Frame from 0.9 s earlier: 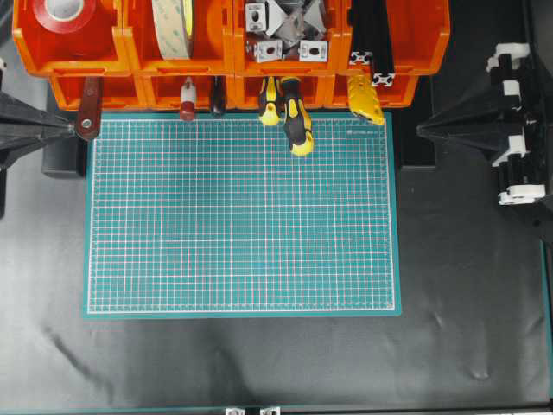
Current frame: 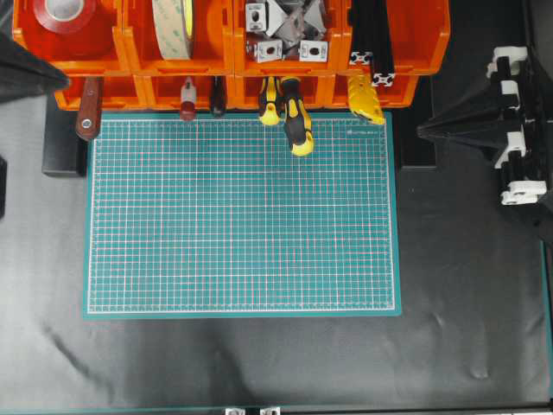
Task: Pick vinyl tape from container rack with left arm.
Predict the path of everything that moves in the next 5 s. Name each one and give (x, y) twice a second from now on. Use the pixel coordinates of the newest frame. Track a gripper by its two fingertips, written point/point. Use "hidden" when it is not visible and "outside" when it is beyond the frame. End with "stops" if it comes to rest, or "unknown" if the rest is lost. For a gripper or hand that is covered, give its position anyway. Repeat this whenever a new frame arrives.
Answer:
red vinyl tape roll: (64, 6) (64, 6) (64, 6) (64, 6) (63, 7) (62, 13) (109, 113) (203, 250) (220, 237) (225, 230) (226, 236)
robot's left gripper: (70, 78)/(70, 85) (76, 32)/(76, 55) (77, 2)/(82, 77) (82, 2)/(89, 73) (83, 19)/(86, 62) outside/(82, 22) (119, 139)/(113, 164) (203, 263)/(196, 283) (226, 248)/(222, 265) (234, 246)/(229, 264) (240, 221)/(226, 282)
robot's right gripper: (423, 132)/(422, 122) (421, 136)/(420, 124) (425, 162)/(419, 99) (429, 160)/(422, 97) (429, 161)/(422, 97) (429, 161)/(422, 97) (430, 160)/(423, 97) (437, 158)/(430, 94) (449, 154)/(441, 89) stops

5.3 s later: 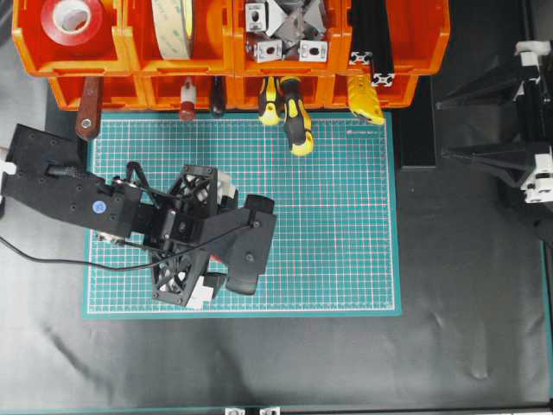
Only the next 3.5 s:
robot's left gripper: (240, 220)/(226, 282) (226, 209)/(216, 275) (187, 197)/(174, 268) (156, 188)/(138, 264) (123, 175)/(101, 254) (121, 174)/(99, 254) stops

